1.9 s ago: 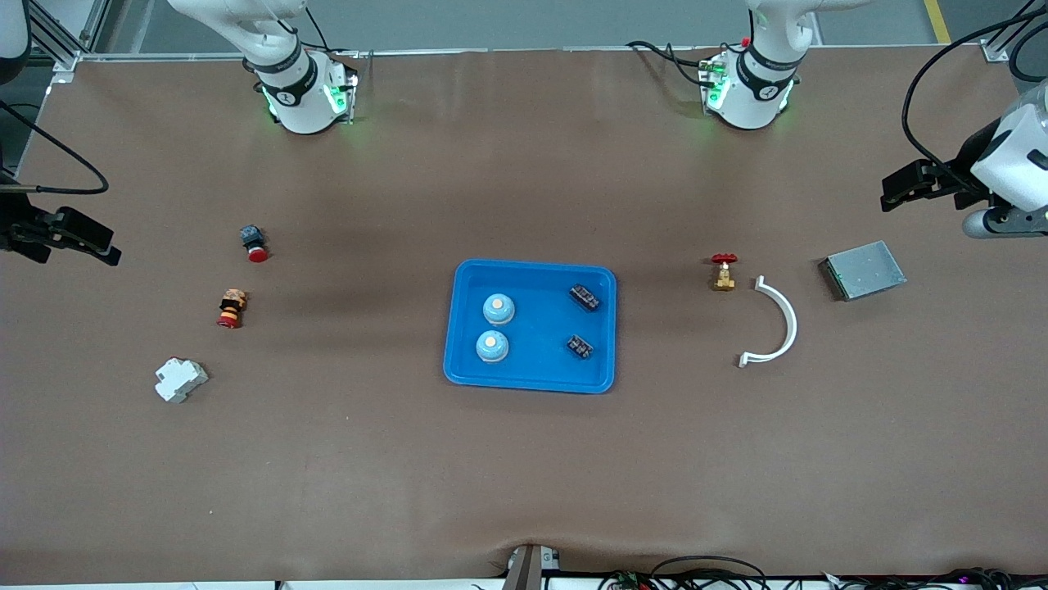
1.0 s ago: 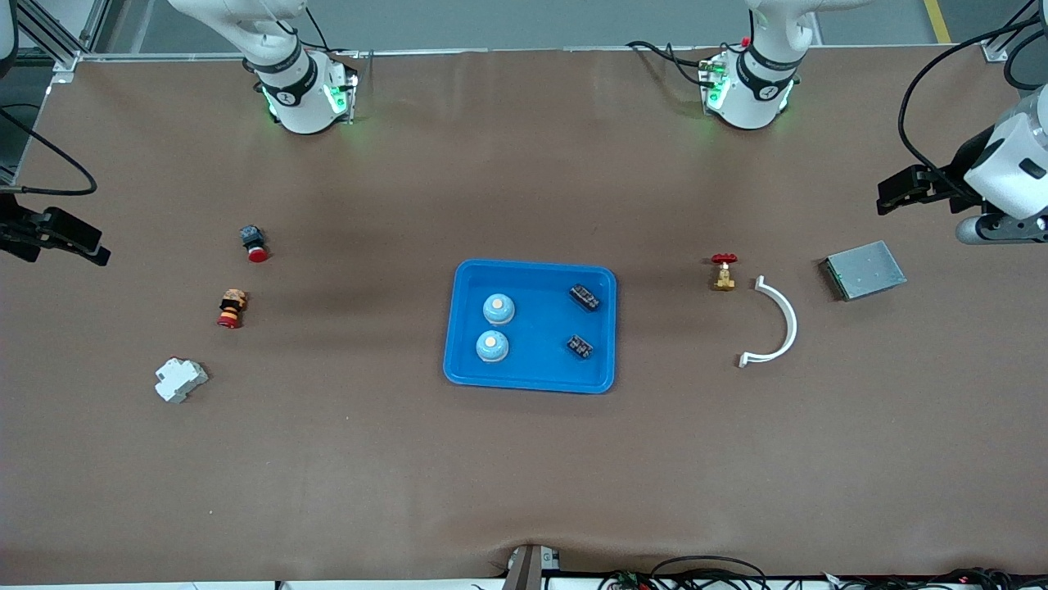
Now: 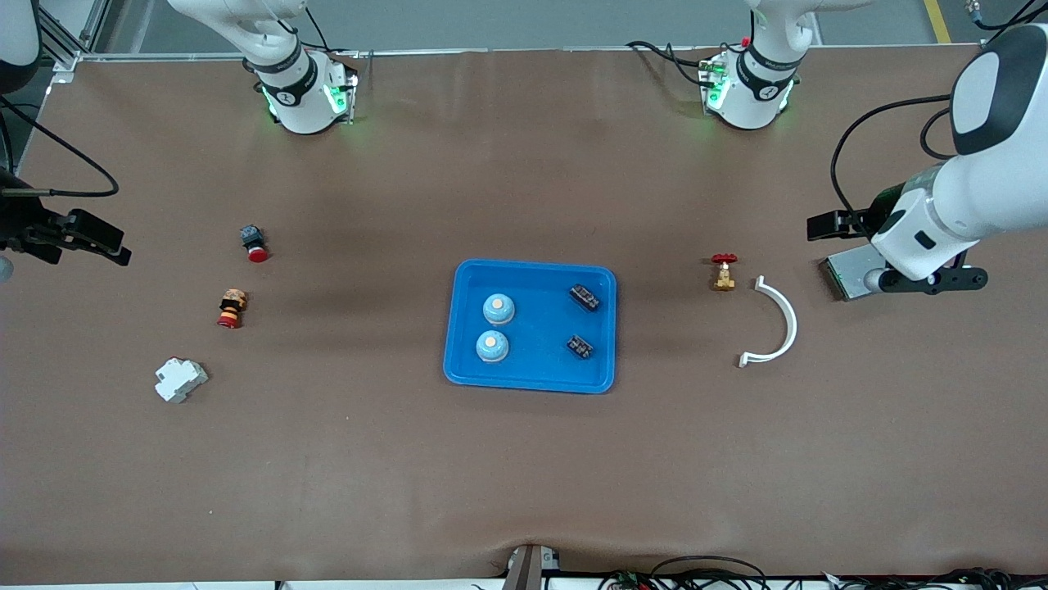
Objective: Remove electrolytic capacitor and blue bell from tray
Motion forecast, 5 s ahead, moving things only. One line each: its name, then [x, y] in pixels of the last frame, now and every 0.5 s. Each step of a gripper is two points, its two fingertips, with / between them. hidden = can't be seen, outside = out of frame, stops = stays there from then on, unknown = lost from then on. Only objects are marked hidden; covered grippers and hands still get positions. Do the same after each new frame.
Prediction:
robot's left gripper: [811, 235]/[869, 233] [777, 247]/[832, 238] [705, 289]/[750, 261] [652, 318]/[688, 282] [611, 345]/[640, 307] [590, 358]/[617, 321] [583, 368]/[607, 332] [571, 365]/[596, 329] stops
robot's right gripper: [63, 258]/[126, 260] [61, 259]/[125, 261] [60, 260]/[124, 261] [55, 256]/[120, 258] [55, 256]/[120, 258] [136, 269]/[192, 275] [293, 278]/[342, 291] [384, 293]/[428, 310] [432, 296]/[473, 312] [466, 298]/[503, 315] [470, 299]/[507, 316]

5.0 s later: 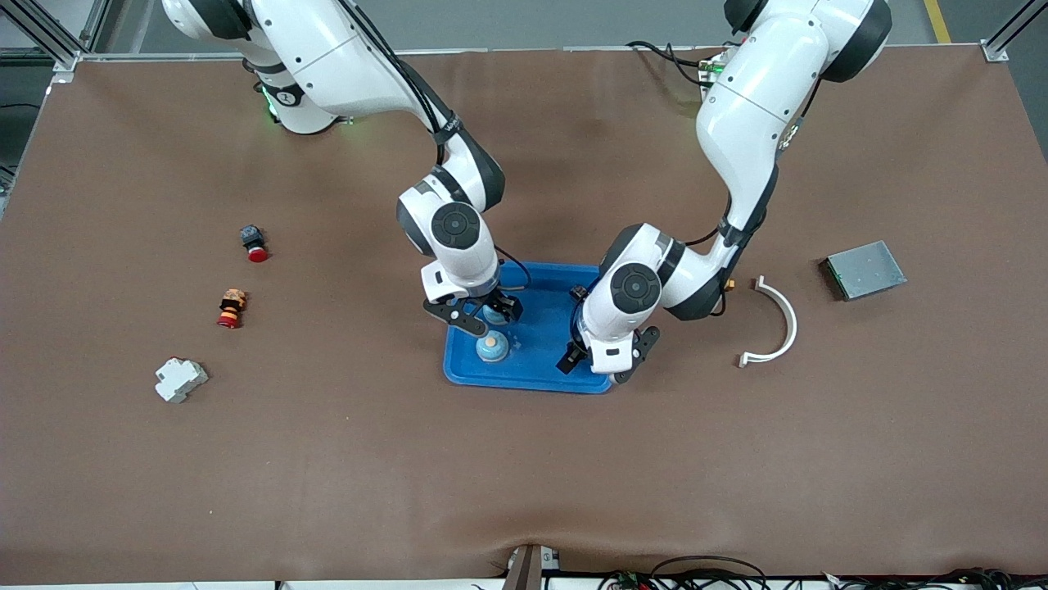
blue bell: [498, 308] [498, 308] [498, 308] [495, 305] [394, 303] [315, 304] [299, 309] [302, 310] [306, 312] [310, 315] [314, 317]
black electrolytic capacitor: [578, 346] [578, 346] [578, 346] [578, 346] [583, 346] [600, 342] [636, 328] [679, 317] [722, 318] [736, 323] [745, 326]
robot's left gripper: [567, 364]/[591, 331] [566, 363]/[590, 332] [572, 357]/[582, 344] [570, 357]/[579, 345] [575, 356]/[584, 344] [601, 344]/[612, 332] [640, 327]/[654, 318] [679, 316]/[694, 309] [729, 319]/[744, 314] [748, 324]/[763, 320] [744, 328]/[759, 323]
robot's right gripper: [470, 299]/[507, 316] [475, 301]/[512, 318] [488, 303]/[514, 314] [486, 297]/[513, 307] [377, 301]/[410, 307] [297, 298]/[331, 299] [286, 308]/[318, 307] [289, 309]/[319, 308] [294, 308]/[322, 308] [300, 311]/[327, 311] [302, 317]/[329, 317]

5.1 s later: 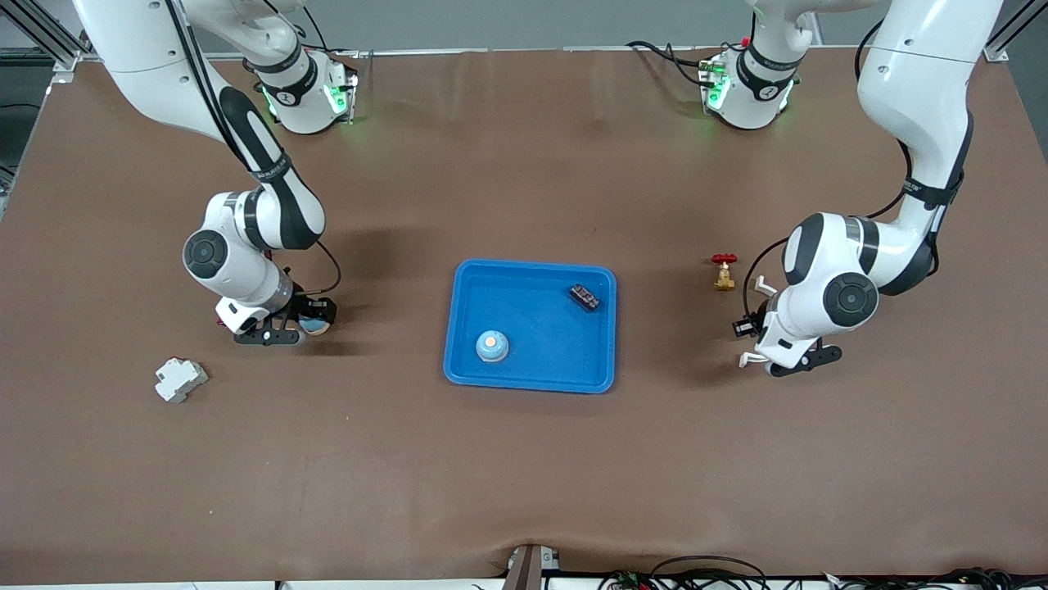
robot's left gripper: [745, 327]/[760, 323] [744, 324]/[758, 320] [742, 324]/[756, 319] [735, 326]/[763, 317] [744, 319]/[787, 305] [736, 294]/[783, 274] [675, 291]/[714, 257] [607, 308]/[634, 266] [586, 336]/[603, 293] [582, 340]/[596, 298] [577, 332]/[590, 292]
robot's right gripper: [303, 319]/[330, 318] [295, 319]/[334, 319] [280, 324]/[325, 328] [338, 326]/[386, 333] [413, 325]/[457, 340] [453, 317]/[492, 335] [473, 315]/[511, 333] [471, 321]/[509, 338] [475, 330]/[514, 347] [472, 339]/[510, 356] [471, 339]/[509, 357]

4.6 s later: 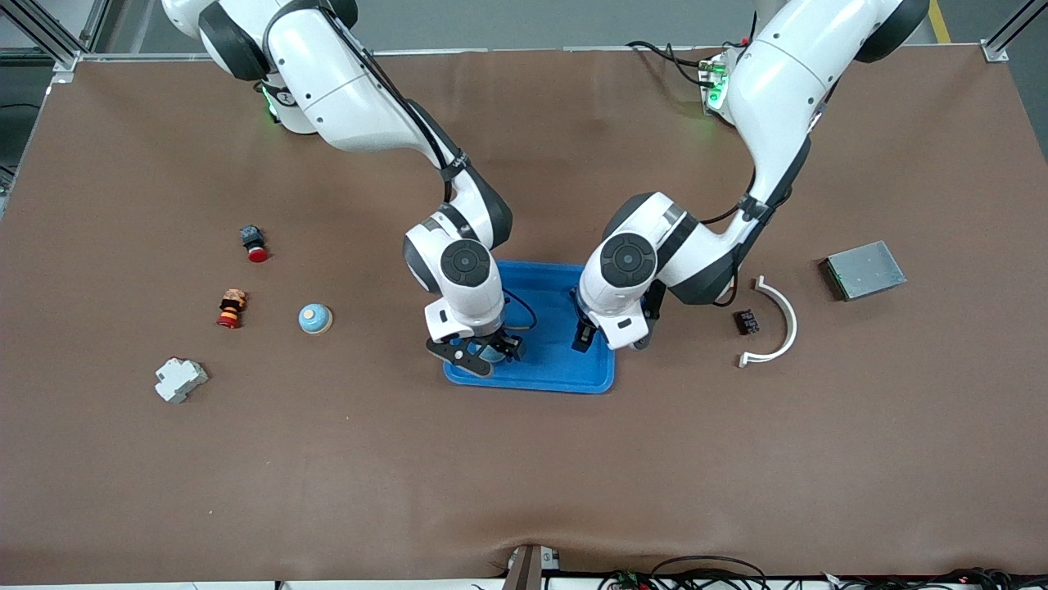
blue bell: [491, 346] [491, 346] [491, 346] [490, 344] [440, 362] [366, 379] [323, 385] [304, 387] stops
robot's left gripper: [581, 339]/[594, 297] [576, 328]/[589, 288] [578, 318]/[593, 279] [579, 323]/[593, 285] [578, 326]/[593, 289] [579, 322]/[589, 297] [581, 316]/[586, 302] [582, 318]/[587, 304] [609, 326]/[616, 312] [663, 335]/[672, 321] [730, 331]/[743, 319]
robot's right gripper: [471, 339]/[509, 357] [471, 340]/[508, 357] [478, 343]/[503, 356] [487, 328]/[514, 342] [422, 356]/[451, 367] [352, 380]/[382, 384] [300, 390]/[330, 391] [292, 391]/[322, 390] [281, 394]/[310, 391] stops

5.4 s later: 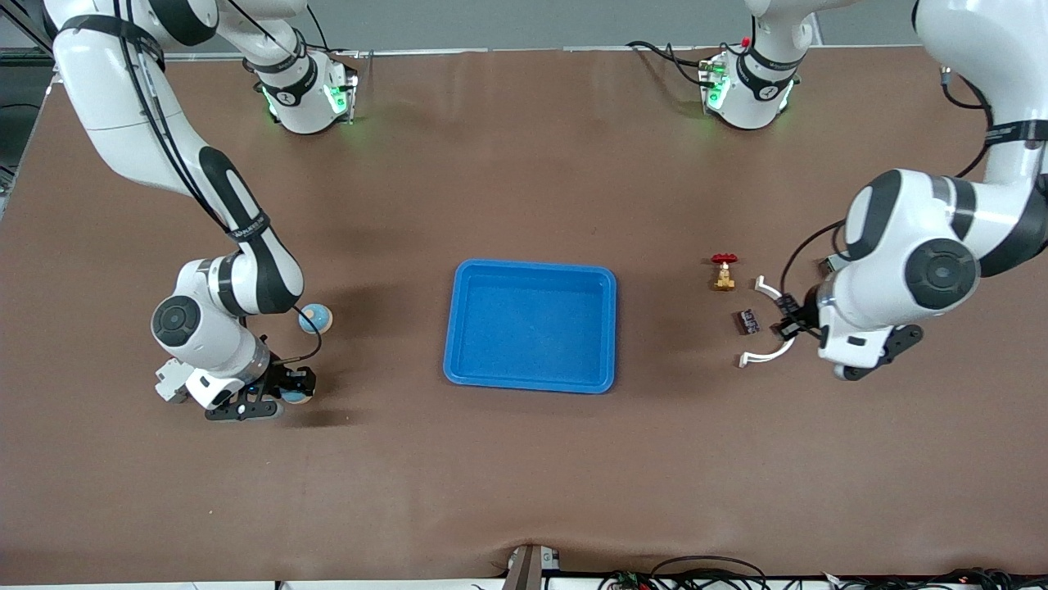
dark brown electrolytic capacitor: [792, 321] [860, 321] [853, 340] [844, 344] [834, 346] [825, 347] [824, 347] [829, 347] [837, 345] stops
robot's left gripper: [788, 324]/[803, 314] [851, 328]/[869, 323] [848, 347]/[865, 343] [838, 353]/[855, 350] [826, 350]/[843, 347] [820, 351]/[837, 349] [819, 352]/[835, 350] [819, 354]/[837, 352] [819, 357]/[862, 350] [837, 359]/[883, 350] [895, 329]/[944, 324]
robot's right gripper: [280, 394]/[308, 392] [277, 394]/[310, 391] [272, 394]/[314, 390] [264, 386]/[308, 382] [253, 377]/[299, 372] [229, 372]/[278, 367] [213, 360]/[264, 355] [190, 362]/[243, 359] [153, 347]/[211, 343] [108, 308]/[172, 305] [84, 279]/[151, 277]

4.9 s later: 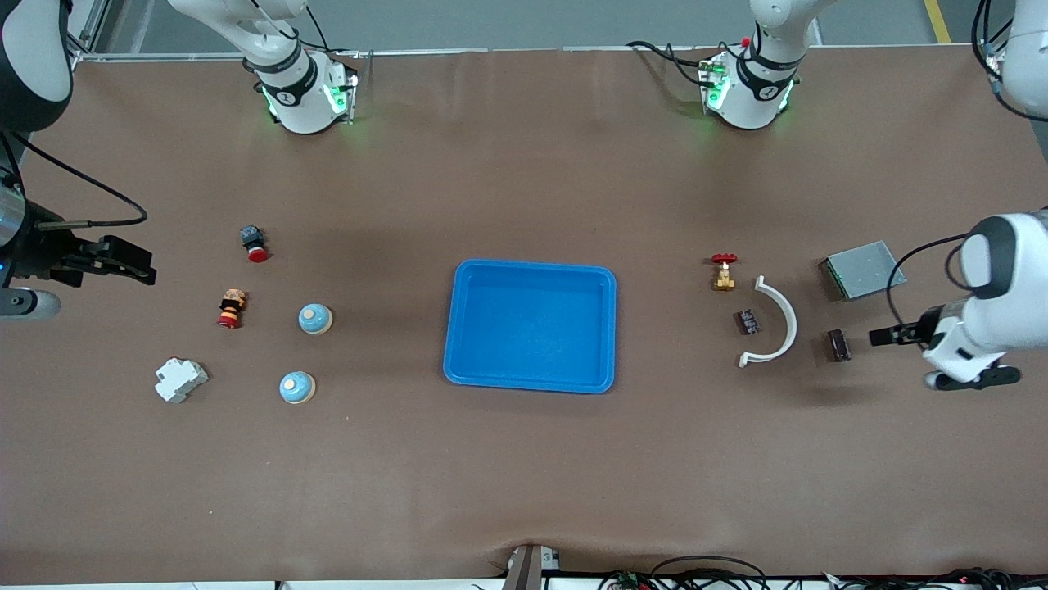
robot's left gripper: [873, 340]/[920, 334] [943, 297]/[993, 295] [998, 246]/outside [1015, 212]/outside [982, 215]/outside [932, 225]/[1000, 223] [881, 229]/[946, 226] [881, 229]/[946, 227] [894, 204]/[961, 201] [889, 193]/[956, 192] [879, 189]/[944, 188]
robot's right gripper: [85, 282]/[153, 280] [81, 274]/[148, 273] [79, 273]/[147, 272] [73, 271]/[142, 270] [76, 268]/[144, 268] [75, 257]/[143, 257] [78, 248]/[144, 247] [81, 250]/[146, 249] stops

